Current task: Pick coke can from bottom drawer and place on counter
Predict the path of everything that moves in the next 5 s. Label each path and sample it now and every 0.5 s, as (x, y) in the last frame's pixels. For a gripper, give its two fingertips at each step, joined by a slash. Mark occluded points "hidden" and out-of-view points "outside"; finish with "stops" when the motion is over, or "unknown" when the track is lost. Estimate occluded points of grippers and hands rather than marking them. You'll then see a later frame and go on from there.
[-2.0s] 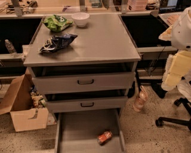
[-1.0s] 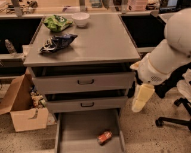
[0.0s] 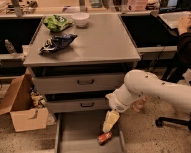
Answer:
robot gripper: (105, 131)/(106, 96) (105, 131)/(105, 98) (105, 132)/(105, 101) (104, 133)/(105, 105) (104, 137)/(105, 111) (103, 139)/(104, 114) (103, 139)/(104, 116) (103, 141)/(102, 117) (104, 143)/(102, 120) (102, 140)/(101, 126) (102, 139)/(101, 128)

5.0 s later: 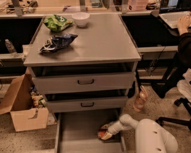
red coke can: (105, 134) (107, 131) (111, 120) (107, 122) (103, 123) (101, 124) (100, 125) (97, 118) (95, 110) (93, 98) (95, 75)
robot gripper: (102, 139)/(101, 128) (104, 136)/(103, 125) (107, 126)/(108, 115) (104, 127)/(104, 116) (101, 129)/(100, 117) (98, 131)/(96, 118) (97, 131)/(95, 118) (95, 125)/(92, 110) (93, 118)/(90, 102) (91, 107)/(87, 90) (92, 85)/(88, 67)

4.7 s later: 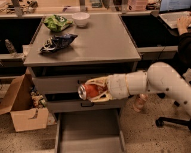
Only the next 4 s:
red coke can: (93, 91) (96, 67) (99, 54) (103, 45) (112, 35) (116, 35) (116, 37) (115, 39) (115, 39)
robot gripper: (90, 100)/(86, 83) (93, 77)/(89, 59) (96, 63)/(92, 46) (99, 53)/(97, 37) (106, 41)/(107, 27) (110, 38)/(113, 27) (110, 39)/(113, 29) (108, 41)/(112, 31) (108, 41)/(111, 31)

